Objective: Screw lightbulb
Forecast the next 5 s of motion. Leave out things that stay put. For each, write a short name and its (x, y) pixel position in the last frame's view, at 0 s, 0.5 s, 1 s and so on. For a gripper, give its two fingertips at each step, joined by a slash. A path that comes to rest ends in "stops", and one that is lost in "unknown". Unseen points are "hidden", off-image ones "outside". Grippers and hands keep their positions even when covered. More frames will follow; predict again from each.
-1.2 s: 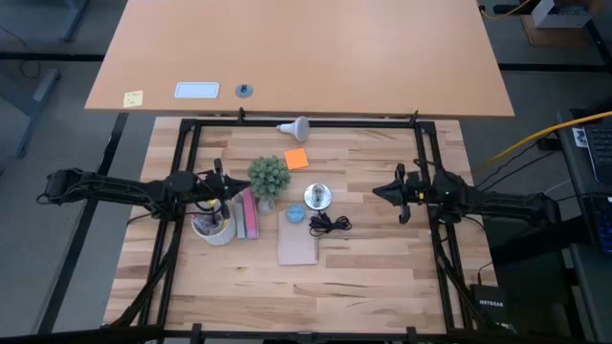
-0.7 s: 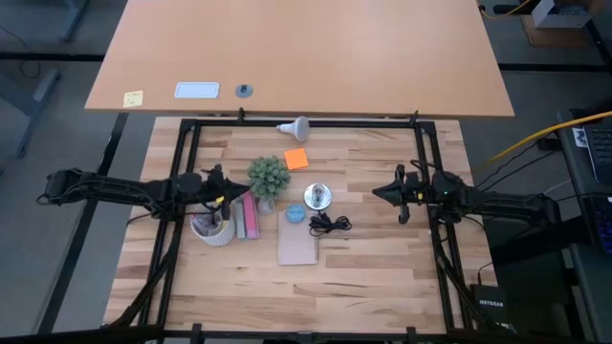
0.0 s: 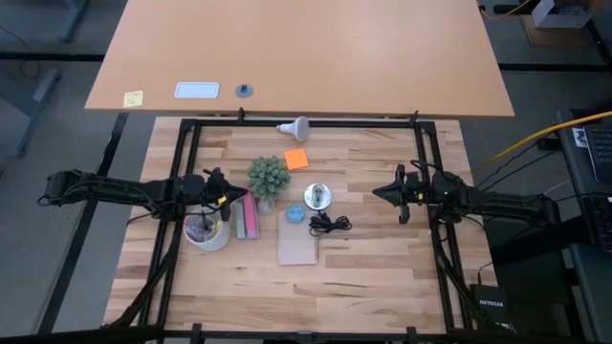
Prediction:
robot's left gripper: (248, 192)/(248, 192) (243, 193)/(243, 193) (242, 190)/(242, 190) (240, 186)/(240, 186) (236, 183)/(236, 183) stops
robot's right gripper: (372, 193)/(372, 193) (377, 191)/(377, 191) (378, 191)/(378, 190) (378, 191)/(378, 191) (378, 191)/(378, 191) (378, 191)/(378, 191) (378, 191)/(378, 190) (378, 191)/(378, 190) (378, 191)/(378, 190) (378, 193)/(378, 193) (378, 183)/(378, 182)

